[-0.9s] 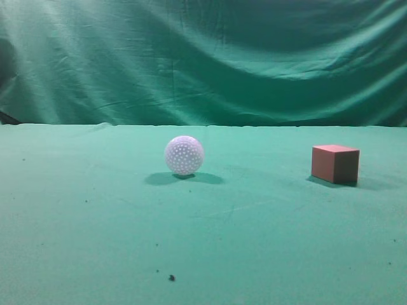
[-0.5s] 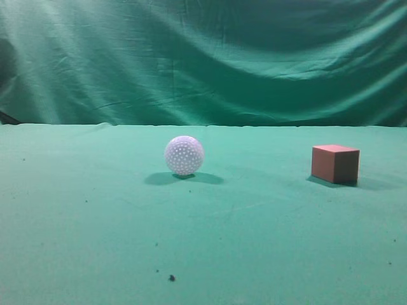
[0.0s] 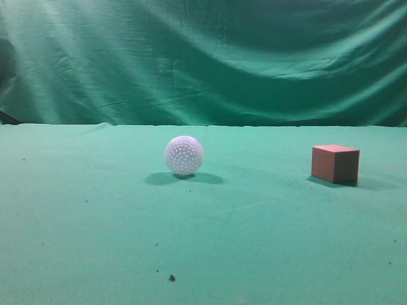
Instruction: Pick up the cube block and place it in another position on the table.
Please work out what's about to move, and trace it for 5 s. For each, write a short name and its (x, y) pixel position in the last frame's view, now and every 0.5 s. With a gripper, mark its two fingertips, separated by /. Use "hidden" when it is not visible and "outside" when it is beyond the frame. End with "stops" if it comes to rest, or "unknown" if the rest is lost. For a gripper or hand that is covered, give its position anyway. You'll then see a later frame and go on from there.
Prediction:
red cube block: (335, 164) (335, 164) (335, 164) (335, 164) (335, 164) (335, 163) (344, 144) (358, 115) (354, 123) (351, 132) (348, 140)
black robot gripper: outside outside outside outside outside (326, 175)/(360, 172) (334, 155)/(366, 152) (348, 123)/(376, 121) outside outside outside

